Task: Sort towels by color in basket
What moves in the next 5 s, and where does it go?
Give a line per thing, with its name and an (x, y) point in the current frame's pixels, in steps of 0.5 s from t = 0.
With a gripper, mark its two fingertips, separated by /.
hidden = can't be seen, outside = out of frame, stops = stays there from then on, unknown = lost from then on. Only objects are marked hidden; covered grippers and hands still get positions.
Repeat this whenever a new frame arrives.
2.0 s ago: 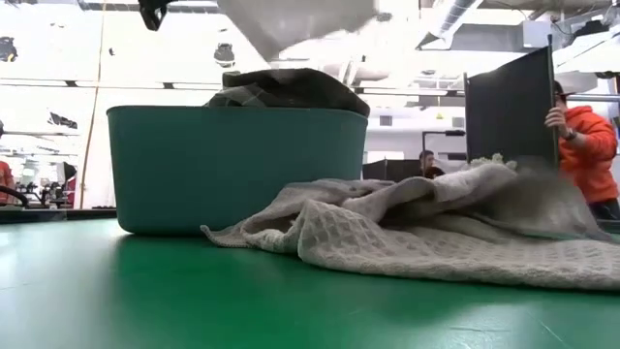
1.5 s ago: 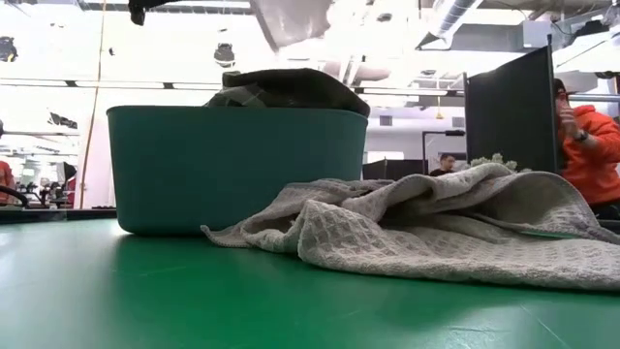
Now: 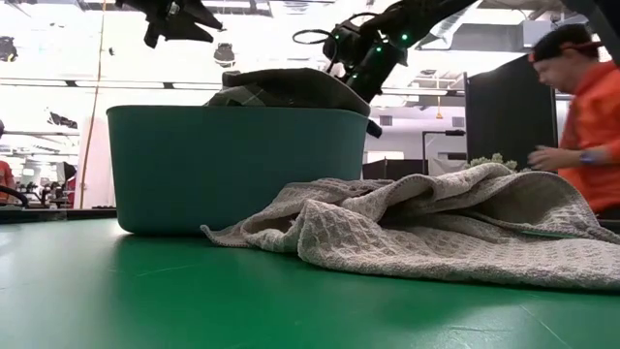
left gripper: (223, 28)/(213, 40) (209, 21)/(201, 37) (198, 15)/(190, 35) (194, 13)/(188, 32) (195, 13)/(188, 32) (194, 14)/(187, 34) (194, 16)/(187, 36) (193, 17)/(186, 37) stops
right gripper: (310, 142)/(329, 155) (291, 124)/(308, 139) (281, 134)/(294, 147) (285, 114)/(296, 128) (299, 155)/(311, 163) (279, 113)/(289, 127) (287, 143)/(298, 152) (282, 114)/(293, 123) (294, 101)/(306, 106) (310, 115)/(322, 117) (313, 129)/(324, 131)

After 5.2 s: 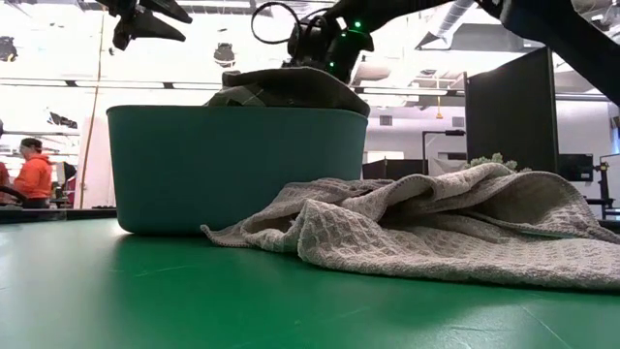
left gripper: (192, 21)/(185, 39) (192, 21)/(185, 39) (192, 22)/(185, 40) (192, 22)/(185, 40) (192, 23)/(184, 41) (191, 26)/(183, 43) (189, 28)/(182, 46) (187, 34)/(179, 50) (176, 40)/(173, 57) (162, 13)/(166, 39) (157, 7)/(161, 34)
right gripper: (312, 134)/(323, 137) (324, 155)/(333, 157) (333, 170)/(342, 171) (331, 138)/(340, 140) (275, 93)/(284, 100) (296, 144)/(304, 148) (311, 155)/(319, 157) (325, 114)/(332, 116) (351, 48)/(356, 48) (444, 102)/(450, 102) (475, 166)/(495, 165)

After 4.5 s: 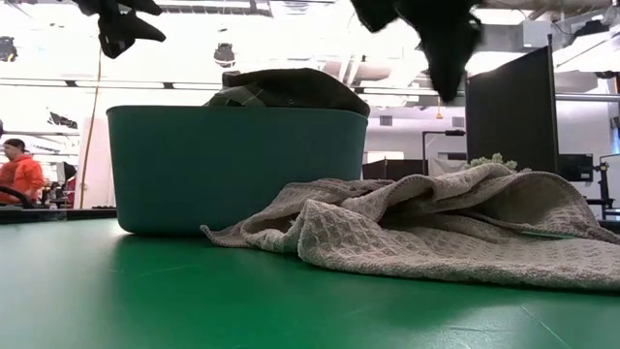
light grey towel: (451, 202) (451, 202) (444, 206) (438, 198) (326, 5) (315, 17) hidden hidden hidden hidden hidden
light grey towel: (409, 242) (409, 242) (409, 242) (407, 240) (401, 231) stops
left gripper: (162, 13)/(166, 39) (157, 7)/(161, 34) (157, 6)/(160, 33) (158, 8)/(160, 34) (167, 0)/(169, 0) (178, 0)/(180, 0) (176, 0)/(179, 8) (175, 0)/(177, 13) (174, 0)/(176, 15) (173, 0)/(175, 15) (176, 0)/(173, 21)
right gripper: (444, 102)/(450, 102) (475, 166)/(495, 165) (461, 215)/(471, 215) (457, 196)/(465, 196) outside outside (312, 134)/(318, 138) (318, 144)/(335, 151) (312, 134)/(334, 143) (296, 105)/(312, 114) (324, 173)/(333, 175)

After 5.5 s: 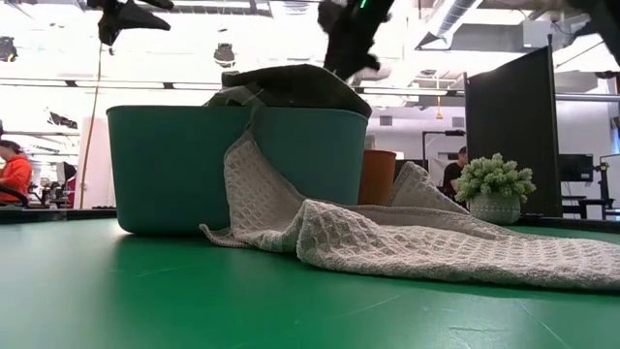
light grey towel: (401, 231) (401, 231) (401, 230) (402, 228) (403, 226) (396, 182) (385, 112) (374, 41) (362, 87) (350, 133) (344, 156)
left gripper: (173, 7)/(170, 27) (168, 3)/(168, 26) (161, 1)/(163, 26) (153, 1)/(155, 28) (144, 2)/(148, 29) (144, 2)/(147, 29) (151, 3)/(153, 28) (157, 4)/(158, 26) (158, 7)/(158, 29) (158, 10)/(158, 32) (160, 13)/(158, 34)
right gripper: (322, 101)/(329, 104) (386, 87)/(402, 95) (422, 89)/(442, 98) (417, 114)/(432, 119) (412, 138)/(422, 141) outside outside outside outside (354, 167)/(361, 169) (339, 138)/(357, 145)

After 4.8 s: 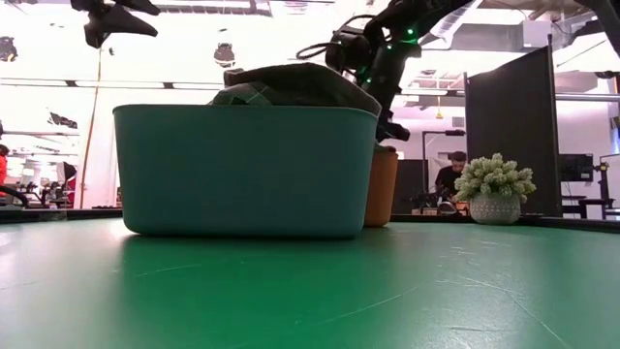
left gripper: (160, 13)/(158, 34) (160, 13)/(158, 34) (159, 13)/(157, 34) (159, 13)/(157, 34) (158, 15)/(156, 36) (158, 16)/(155, 38) (158, 17)/(155, 38) (150, 15)/(149, 32) (119, 1)/(123, 12) (118, 12)/(119, 37) (142, 42)/(143, 66)
right gripper: (351, 165)/(365, 169) (322, 99)/(343, 111) (328, 143)/(347, 151) (330, 155)/(347, 162) (326, 120)/(348, 130) (330, 135)/(351, 142) (331, 163)/(349, 169) (319, 113)/(339, 126) (346, 87)/(364, 99) (387, 73)/(403, 95) (431, 66)/(442, 96)

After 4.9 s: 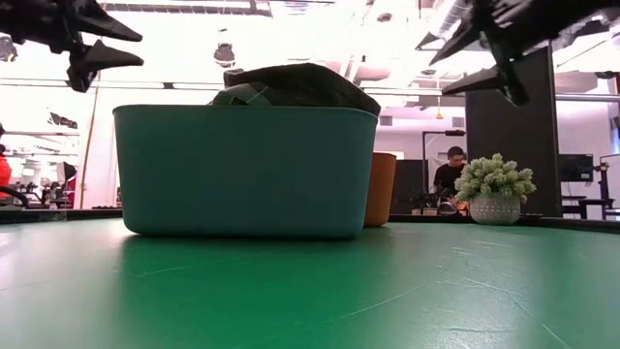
left gripper: (142, 39)/(143, 63) (142, 53)/(144, 78) (142, 68)/(144, 92) (135, 89)/(135, 110) (128, 111)/(126, 128) (121, 132)/(116, 146) stops
right gripper: (429, 64)/(441, 93) (439, 75)/(448, 107) (449, 86)/(454, 120) (449, 111)/(454, 137) (448, 135)/(453, 153) (448, 160)/(452, 170) stops

